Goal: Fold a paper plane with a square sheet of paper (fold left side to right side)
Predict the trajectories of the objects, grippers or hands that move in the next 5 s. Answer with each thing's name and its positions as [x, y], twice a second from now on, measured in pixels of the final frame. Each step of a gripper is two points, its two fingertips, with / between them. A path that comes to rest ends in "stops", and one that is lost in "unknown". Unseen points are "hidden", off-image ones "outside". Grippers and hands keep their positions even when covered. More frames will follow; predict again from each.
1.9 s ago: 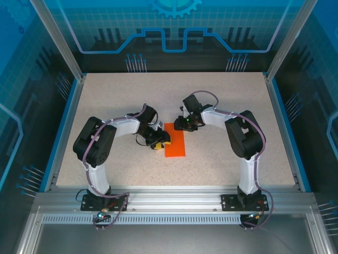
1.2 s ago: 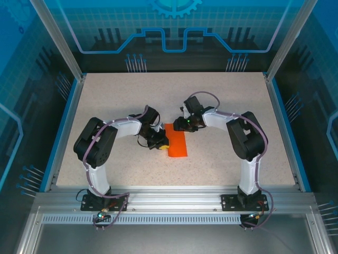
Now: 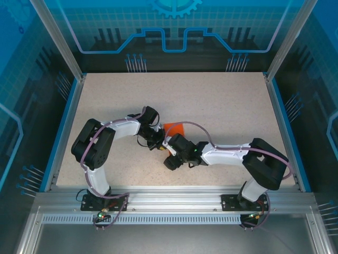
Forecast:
robot's left gripper: [169, 148]/[169, 148] [168, 148]/[169, 148] [160, 148]/[166, 144] [162, 136]/[164, 134] [172, 135]/[174, 134] [171, 138]/[173, 137] stops
robot's right gripper: [168, 162]/[176, 152] [171, 156]/[172, 155] [170, 156]/[170, 156] [171, 156]/[171, 156] [170, 156]/[170, 156] [174, 153]/[174, 153] [176, 150]/[176, 150] [177, 150]/[177, 150] stops

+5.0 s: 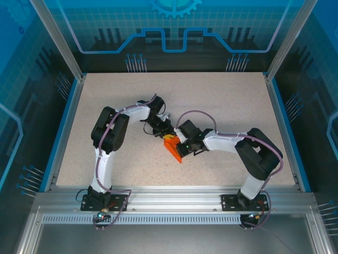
robot's left gripper: [172, 138]/[173, 138] [171, 136]/[174, 135] [163, 133]/[165, 132] [169, 143]/[171, 143] [171, 148]/[172, 147] [169, 150]/[170, 149] stops
robot's right gripper: [179, 150]/[179, 150] [179, 150]/[179, 150] [179, 151]/[179, 151] [179, 151]/[179, 151] [179, 151]/[179, 151] [179, 151]/[179, 151] [176, 146]/[179, 145] [173, 153]/[173, 153] [172, 155]/[172, 155] [175, 156]/[175, 156] [177, 157]/[177, 157]

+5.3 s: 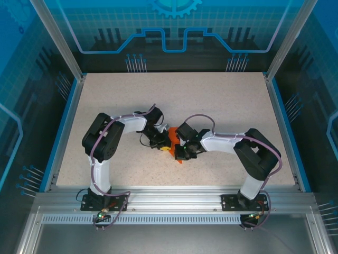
robot's left gripper: [169, 150]/[170, 150] [169, 150]/[170, 150] [169, 150]/[170, 150] [169, 150]/[170, 150] [169, 149]/[171, 148] [171, 152]/[172, 151] [174, 156]/[174, 156] [173, 155]/[173, 155] [168, 150]/[168, 150] [159, 142]/[159, 142] [155, 135]/[161, 133]
robot's right gripper: [177, 158]/[177, 158] [180, 162]/[180, 162] [183, 164]/[183, 164] [178, 159]/[178, 159] [179, 160]/[179, 160] [179, 160]/[179, 160] [179, 160]/[179, 160] [180, 160]/[180, 160] [180, 160]/[180, 160] [180, 161]/[180, 161] [178, 150]/[185, 150]

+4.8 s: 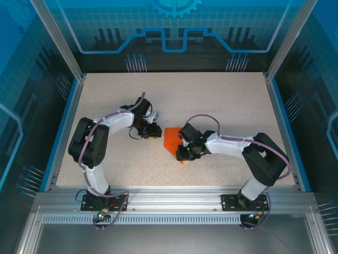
robot's left gripper: [156, 138]/[160, 137] [155, 145]/[161, 142] [160, 148]/[165, 145] [164, 148]/[169, 145] [168, 144]/[171, 142] [170, 142]/[172, 140] [171, 141]/[172, 140] [169, 141]/[173, 139] [160, 133]/[167, 129] [161, 138]/[165, 136] [168, 147]/[172, 144]
robot's right gripper: [179, 158]/[182, 158] [180, 145]/[186, 144] [182, 145]/[182, 145] [183, 145]/[183, 145] [183, 141]/[188, 140] [176, 155]/[182, 152] [175, 154]/[180, 152] [177, 154]/[178, 153] stops

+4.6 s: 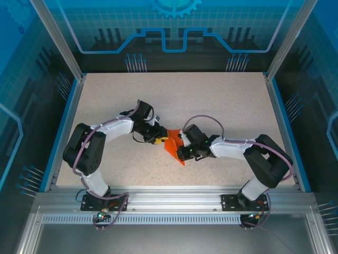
robot's left gripper: [164, 141]/[167, 138] [169, 147]/[174, 144] stops
robot's right gripper: [179, 155]/[179, 155] [178, 155]/[178, 155] [178, 155]/[179, 155] [178, 154]/[180, 154] [179, 150]/[183, 150] [177, 144]/[181, 144] [179, 145]/[180, 145] [182, 145]/[182, 145] stops

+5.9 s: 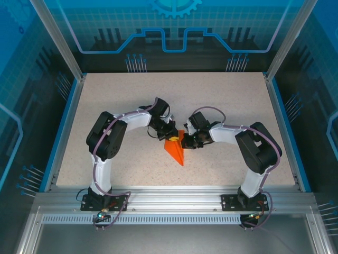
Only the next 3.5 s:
robot's right gripper: [183, 147]/[183, 147] [183, 147]/[183, 147] [183, 147]/[183, 147] [180, 143]/[181, 143] [178, 155]/[179, 155] [178, 158]/[179, 158] [178, 160]/[180, 160] [180, 163]/[181, 163]

